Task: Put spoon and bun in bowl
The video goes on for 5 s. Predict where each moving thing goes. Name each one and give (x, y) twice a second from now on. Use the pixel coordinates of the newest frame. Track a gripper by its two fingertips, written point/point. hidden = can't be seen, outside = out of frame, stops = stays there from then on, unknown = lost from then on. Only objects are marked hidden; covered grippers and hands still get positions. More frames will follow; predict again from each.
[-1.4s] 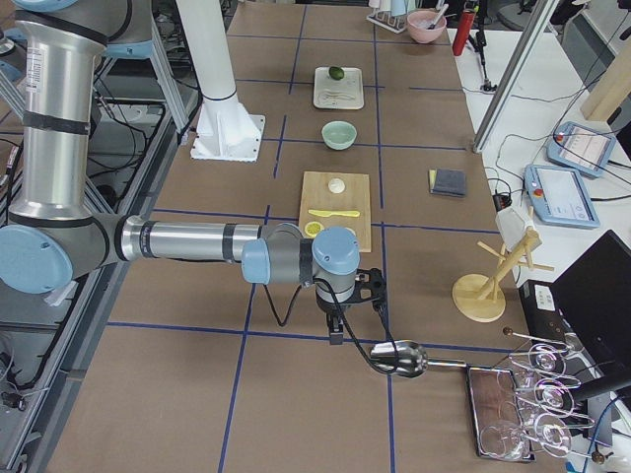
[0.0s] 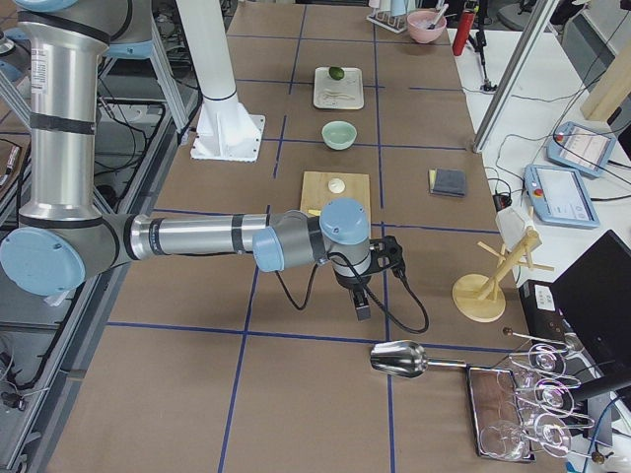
left gripper: outside outside outside (359, 49)/(359, 45) (352, 71)/(352, 67) (346, 93)/(346, 89) (343, 100)/(343, 95) (343, 99)/(343, 95) (344, 97)/(344, 94) (349, 97)/(349, 94) (355, 99)/(355, 96)
right gripper: (364, 319)/(363, 309) (370, 319)/(369, 309) (375, 318)/(374, 308) (380, 318)/(378, 308) (379, 319)/(378, 309) stops

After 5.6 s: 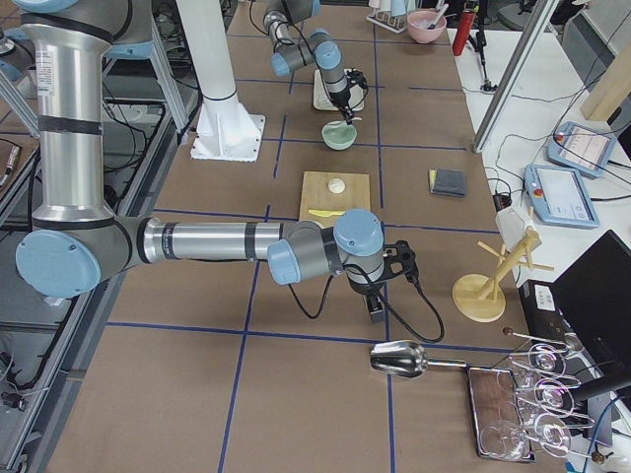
white round bun: (336, 185) (336, 185) (336, 185) (336, 185) (336, 185) (336, 185) (336, 185) (337, 182) (338, 175) (339, 167) (340, 151)
left gripper: (350, 124)/(350, 121) (355, 101)/(355, 97) (360, 78)/(360, 73) outside outside outside outside outside outside outside outside
right gripper: (378, 322)/(377, 312) (382, 304)/(381, 295) (387, 286)/(385, 277) (388, 255)/(386, 247) (386, 211)/(384, 205) (370, 189)/(371, 184) (348, 187)/(352, 182) (334, 185)/(340, 180) (335, 177)/(341, 173) (337, 170)/(342, 165) (338, 153)/(342, 149)

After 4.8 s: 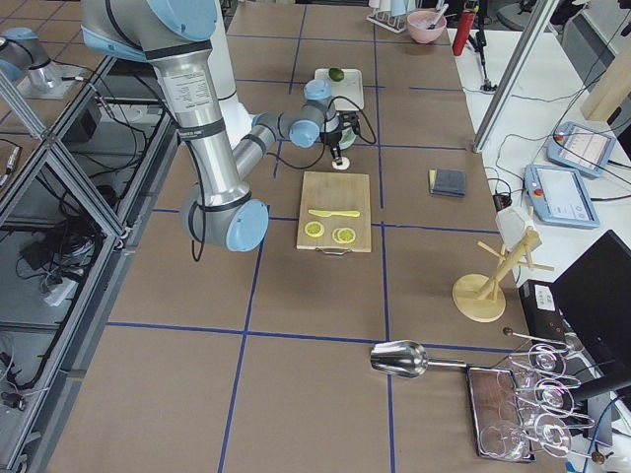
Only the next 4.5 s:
white round bun: (340, 163) (340, 132) (338, 132) (336, 134) stops
right gripper: (338, 165)/(342, 161) (337, 134)/(342, 130) (346, 138)/(350, 134) (356, 145)/(359, 141) (359, 180)/(361, 174) (352, 252)/(353, 244) (345, 323)/(346, 314) (340, 330)/(340, 321) (335, 333)/(335, 324) (331, 336)/(331, 326)

